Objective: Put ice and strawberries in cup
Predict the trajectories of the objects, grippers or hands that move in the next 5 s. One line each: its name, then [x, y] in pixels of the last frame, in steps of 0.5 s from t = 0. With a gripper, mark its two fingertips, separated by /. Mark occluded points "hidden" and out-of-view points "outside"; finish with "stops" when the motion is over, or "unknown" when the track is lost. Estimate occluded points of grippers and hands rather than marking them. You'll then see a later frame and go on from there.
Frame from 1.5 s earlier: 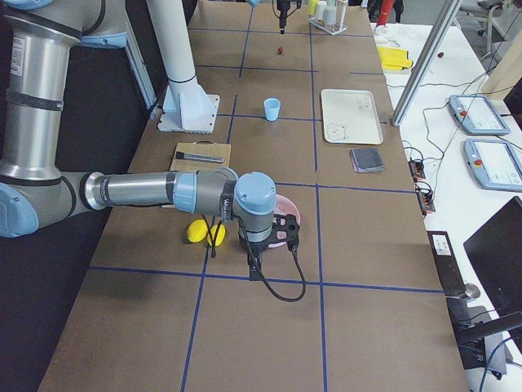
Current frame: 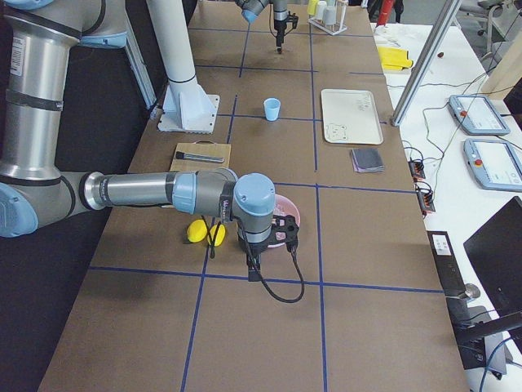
red strawberry: [280, 51] [280, 50] [280, 50] [281, 47] [281, 44] [280, 54] [272, 76] [271, 86] [270, 95] [270, 100] hidden
right gripper: [280, 53]/[279, 49] [280, 53]/[280, 49] [280, 52]/[280, 50] [281, 50]/[281, 47] [281, 47]/[282, 45] [280, 57]/[281, 55] [272, 79]/[274, 78] [270, 89]/[273, 88] [270, 97]/[272, 96] [270, 95]/[272, 94] [272, 79]/[274, 77]

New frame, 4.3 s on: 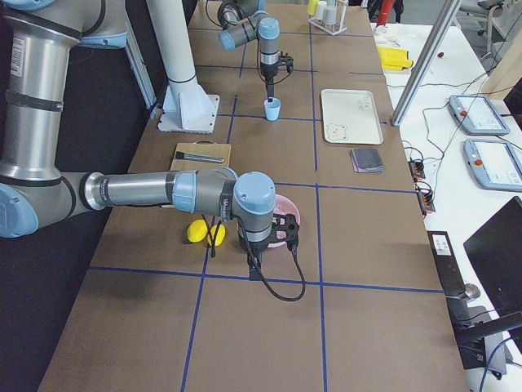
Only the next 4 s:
right gripper: [269, 102]/[272, 101] [271, 86]/[274, 84] [274, 70]/[276, 67] [277, 53]/[278, 49] [281, 32]/[282, 30] [284, 18]/[285, 16] outside outside outside

